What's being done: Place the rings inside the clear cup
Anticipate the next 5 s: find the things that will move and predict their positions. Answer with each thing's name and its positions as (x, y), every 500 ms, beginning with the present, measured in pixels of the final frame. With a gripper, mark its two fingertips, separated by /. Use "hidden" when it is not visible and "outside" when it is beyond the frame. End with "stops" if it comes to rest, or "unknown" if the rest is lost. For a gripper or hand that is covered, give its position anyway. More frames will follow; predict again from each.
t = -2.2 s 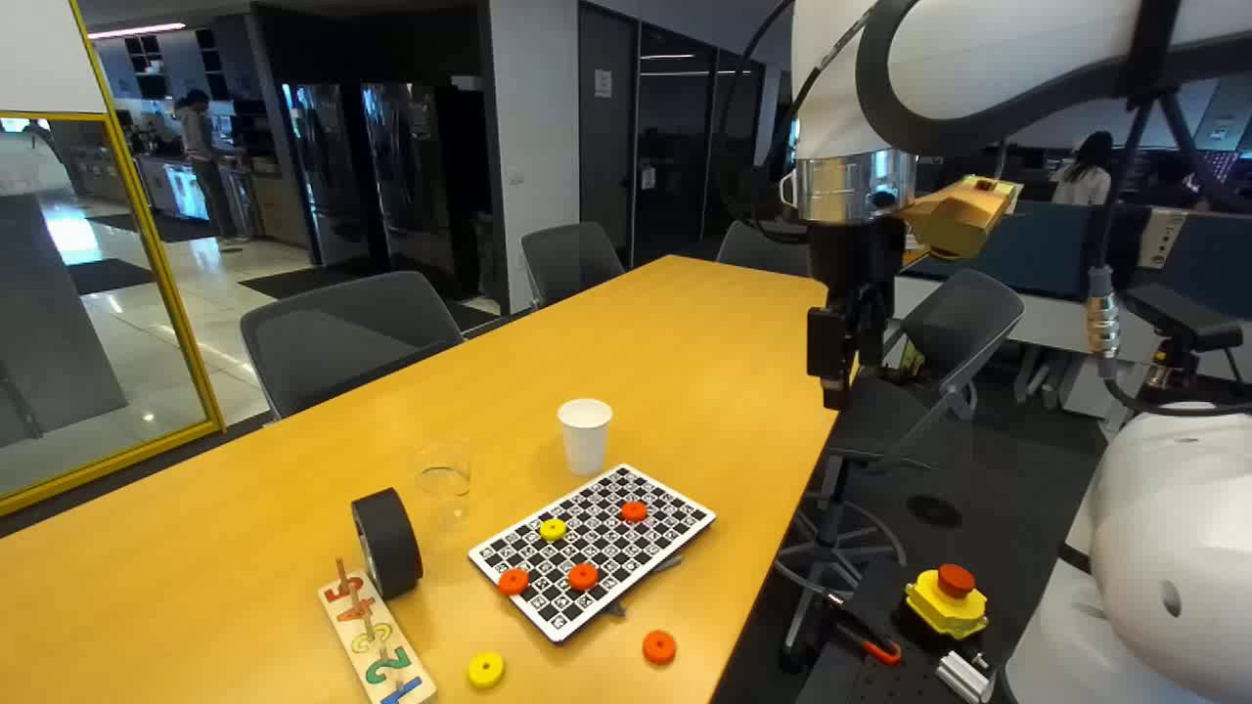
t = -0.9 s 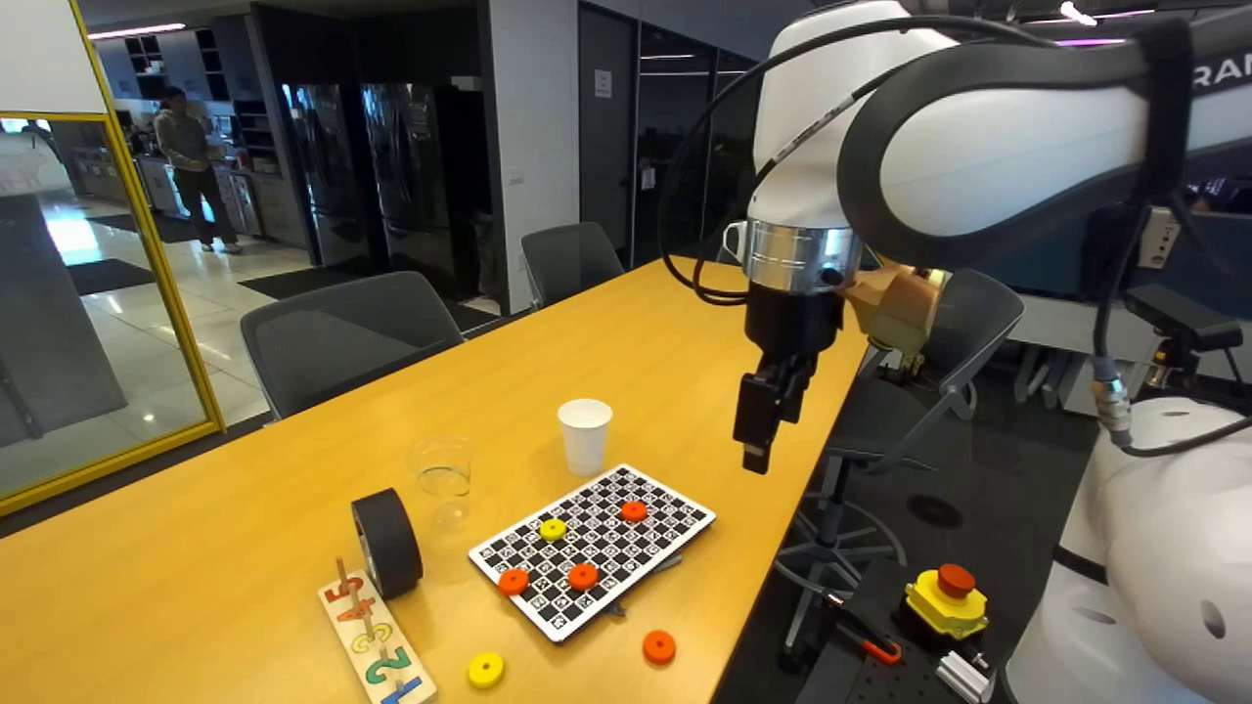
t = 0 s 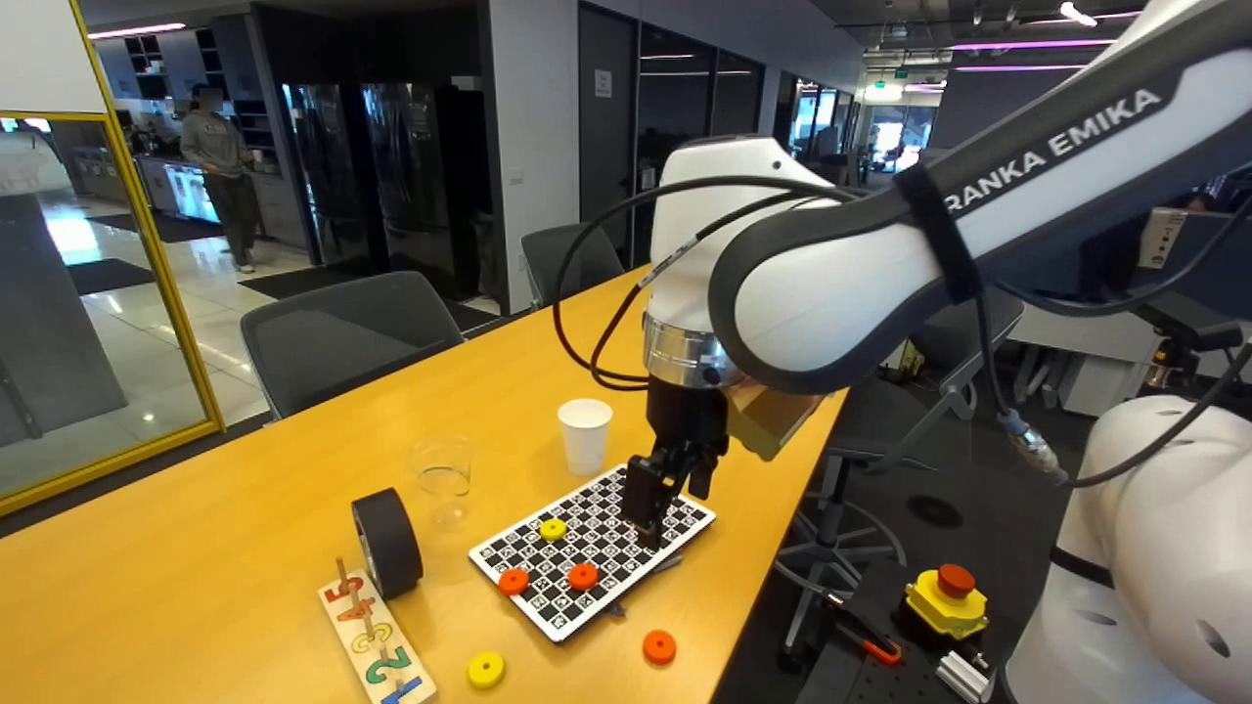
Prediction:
orange ring: (659, 645) (659, 645) (659, 645) (659, 645) (659, 645) (660, 645) (660, 643) (650, 601) (607, 534) (539, 467) (487, 436)
gripper: (695, 494)/(651, 541) (682, 547)/(637, 595) (686, 589)/(639, 638) (684, 611)/(634, 657) (685, 621)/(636, 666) (681, 630)/(639, 666) (671, 634)/(646, 654) (659, 597)/(636, 616) (627, 506)/(603, 523) (547, 438)/(520, 450) (492, 427)/(466, 440)

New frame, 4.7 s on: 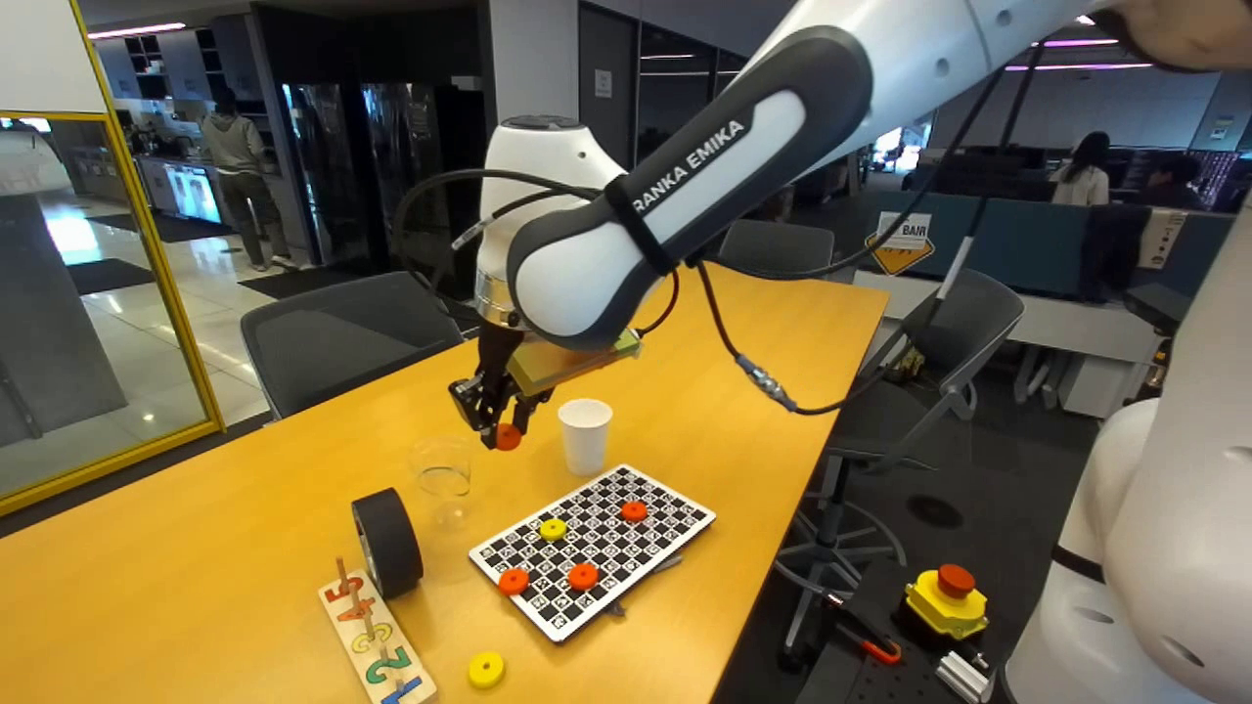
orange ring: (507, 436) (469, 436) (446, 438) (453, 498) (450, 509) (450, 512) (450, 512) (450, 512) hidden hidden hidden
gripper: (517, 430)/(490, 442) (478, 428)/(454, 441) (459, 431)/(435, 444) (456, 427)/(424, 445) (459, 416)/(406, 445) (474, 437)/(419, 474) (504, 513)/(456, 569) (535, 586)/(521, 663) (508, 604)/(523, 682) (486, 628)/(513, 702) (474, 633)/(505, 702)

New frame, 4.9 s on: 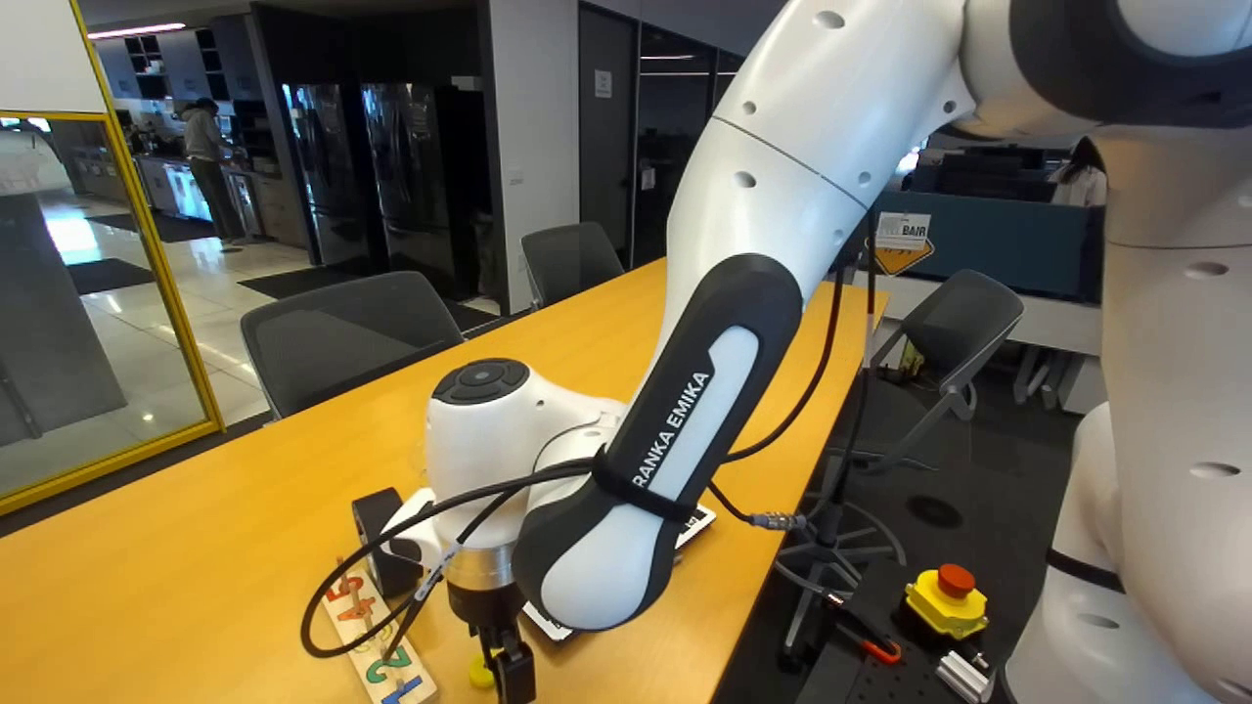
yellow ring: (485, 669) (485, 669) (485, 669) (485, 669) (484, 666) (483, 663) (497, 596) (524, 485) hidden hidden hidden
gripper: (477, 634)/outside (468, 632)/(498, 698) (471, 631)/(500, 695) (474, 629)/(503, 693) (476, 644)/(497, 689) (475, 649)/(488, 678) (493, 588)/(504, 615) (519, 468)/(523, 490) (557, 407)/(557, 425) (568, 400)/(565, 416) (577, 399)/(574, 413)

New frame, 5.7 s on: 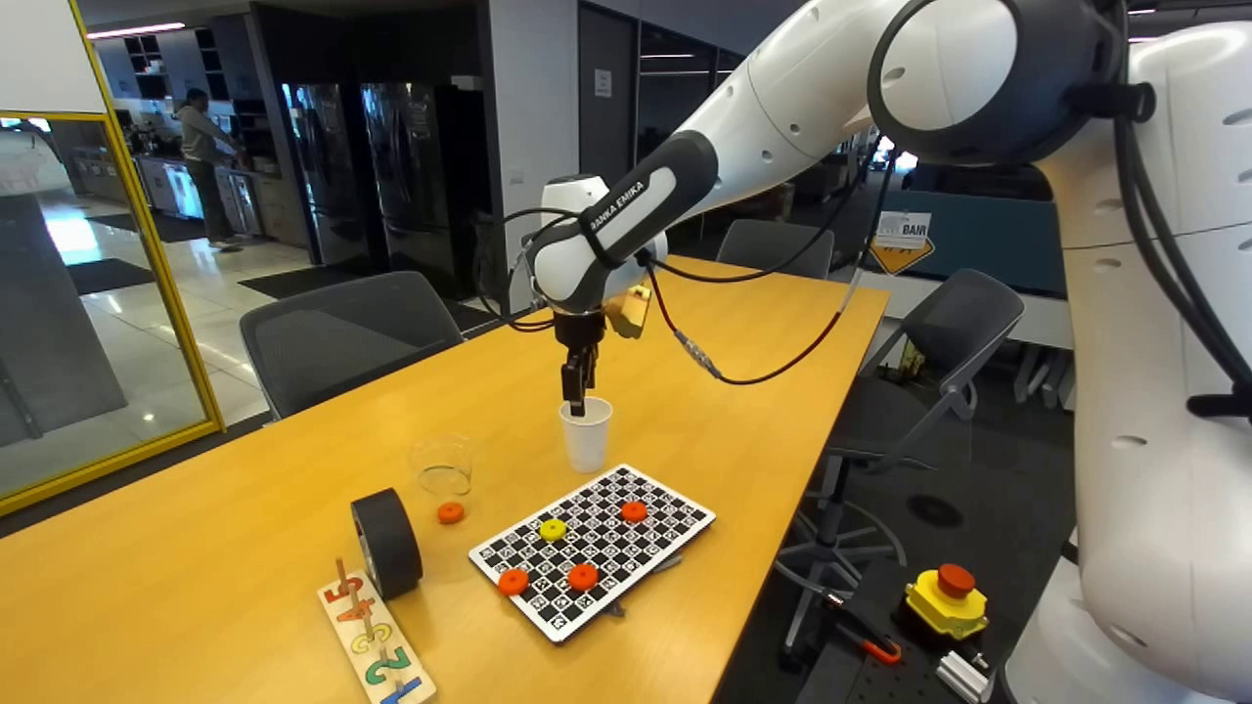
yellow ring: (552, 528) (552, 528) (552, 528) (552, 528) (552, 528) (552, 528) (554, 528) (556, 527) (554, 485) (562, 426) hidden
gripper: (589, 389)/(580, 414) (598, 404)/(576, 434) (589, 463)/(544, 493) (582, 492)/(526, 517) (587, 504)/(532, 526) (581, 510)/(526, 531) (577, 514)/(530, 532) (567, 522)/(542, 532) (563, 489)/(539, 498) (571, 408)/(547, 415) (594, 398)/(572, 404)

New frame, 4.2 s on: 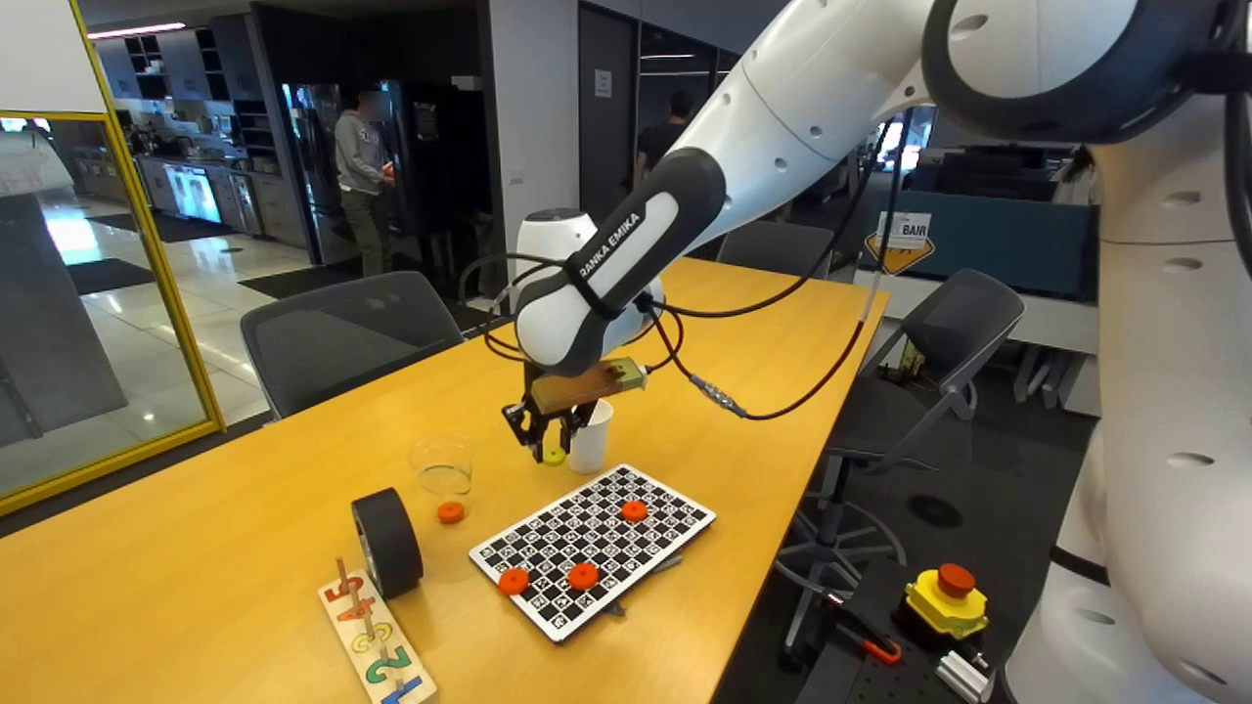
yellow ring: (554, 456) (568, 406) hidden hidden hidden hidden hidden hidden hidden hidden hidden
gripper: (563, 452)/(540, 460) (579, 398)/(556, 405) (602, 399)/(579, 405) (599, 402)/(578, 408) (609, 400)/(567, 413) (620, 408)/(568, 424) (649, 465)/(590, 486) (664, 495)/(606, 512) (665, 502)/(611, 519) (653, 506)/(600, 521) (655, 500)/(602, 515)

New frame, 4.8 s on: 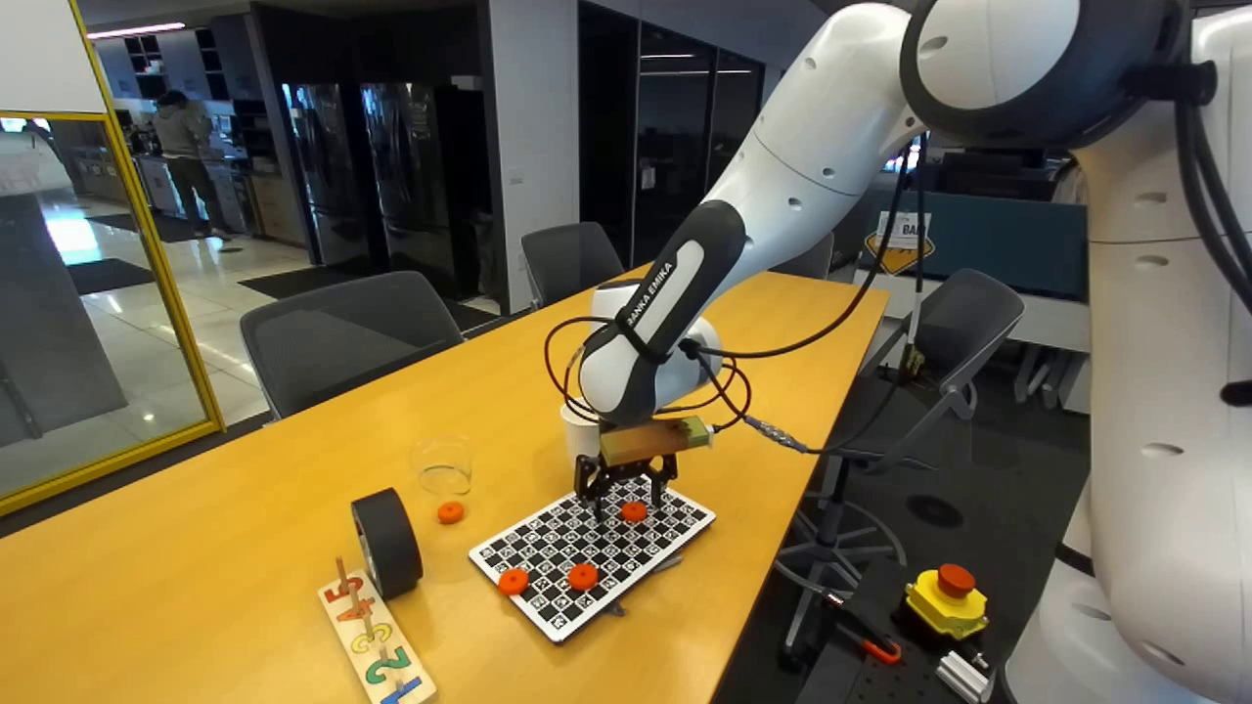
orange ring: (634, 510) (634, 510) (634, 510) (634, 510) (634, 510) (634, 510) (636, 508) (615, 494) (544, 460) (475, 438) (452, 447)
gripper: (654, 504)/(601, 519) (659, 498)/(606, 512) (666, 503)/(612, 518) (667, 503)/(613, 518) (664, 502)/(611, 517) (664, 506)/(613, 521) (650, 513)/(627, 520) (632, 499)/(609, 506) (556, 462)/(532, 471) (490, 440)/(465, 451) (465, 441)/(441, 452)

